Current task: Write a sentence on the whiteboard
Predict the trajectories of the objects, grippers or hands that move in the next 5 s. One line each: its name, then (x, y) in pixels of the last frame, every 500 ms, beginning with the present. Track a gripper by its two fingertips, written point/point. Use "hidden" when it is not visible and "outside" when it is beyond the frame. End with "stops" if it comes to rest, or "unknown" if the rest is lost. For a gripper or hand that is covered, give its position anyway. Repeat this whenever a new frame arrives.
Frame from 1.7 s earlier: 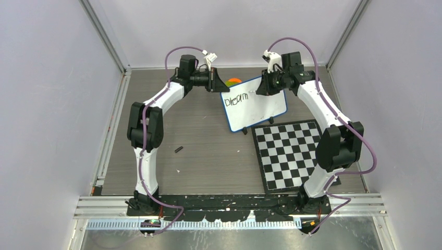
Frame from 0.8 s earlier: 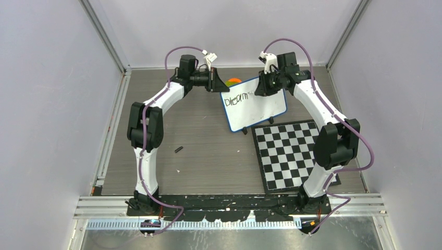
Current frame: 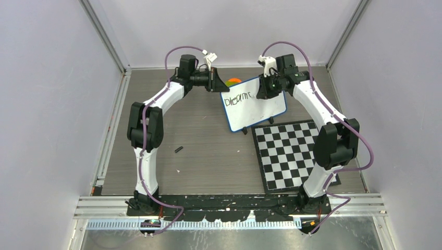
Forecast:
marker pen: (258, 97) (255, 99) (255, 99) (266, 95) (265, 95) stops
robot's right gripper: (259, 97)/(260, 96) (258, 99)/(259, 98) (256, 100)/(257, 100) (267, 96)/(268, 96) (266, 95)/(267, 94) (265, 94)/(266, 94) (267, 92)/(268, 92) (266, 92)/(267, 92) (263, 93)/(265, 93) (265, 95)/(266, 95) (267, 91)/(268, 91)

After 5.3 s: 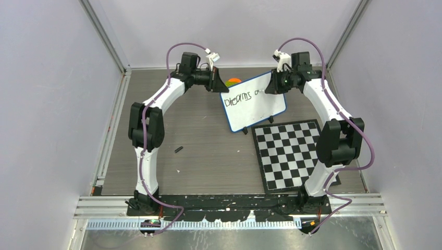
robot's right gripper: (267, 92)/(268, 92) (267, 95)/(268, 95) (268, 90)/(269, 90) (269, 90)/(270, 90) (270, 94)/(271, 94) (270, 89)/(271, 89) (270, 89)/(271, 89) (270, 93)/(271, 93) (271, 92)/(272, 92) (273, 91)/(274, 90) (275, 86)/(276, 86)

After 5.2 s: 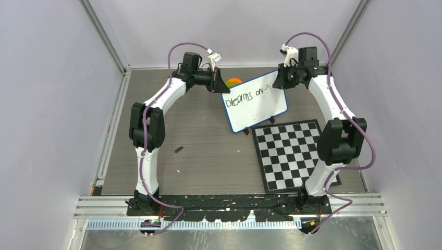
marker pen: (274, 86) (274, 90) (274, 90) (266, 95) (255, 108) (249, 114) (245, 114) (245, 116) (245, 117) (245, 116) (244, 113)
robot's left gripper: (230, 91)/(231, 92) (230, 91)/(231, 92) (230, 91)/(231, 92) (233, 90)/(233, 91) (230, 99)/(234, 101) (223, 106)/(228, 107) (230, 105)/(233, 106) stops
robot's right gripper: (274, 86)/(275, 86) (272, 92)/(274, 91) (277, 91)/(278, 91) (267, 95)/(269, 95) (257, 109)/(259, 109) (251, 114)/(252, 114) (246, 115)/(247, 114) (246, 117)/(247, 117) (246, 118)/(247, 117) (245, 117)/(246, 116) (245, 112)/(246, 111)

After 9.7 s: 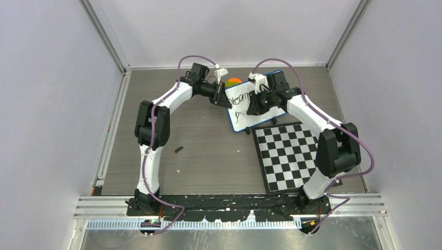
marker pen: (248, 113) (250, 115) (251, 113) (249, 112) (254, 109) (253, 110) (254, 113) (255, 116) (254, 115) (257, 108) (256, 108)
robot's right gripper: (248, 113)/(249, 112) (250, 116)/(251, 116) (252, 113)/(253, 112) (249, 112)/(250, 111) (254, 110)/(255, 109) (253, 110)/(254, 110) (254, 112)/(255, 111) (256, 116)/(257, 116) (254, 115)/(255, 115) (258, 109)/(259, 108) (257, 108)/(258, 107)

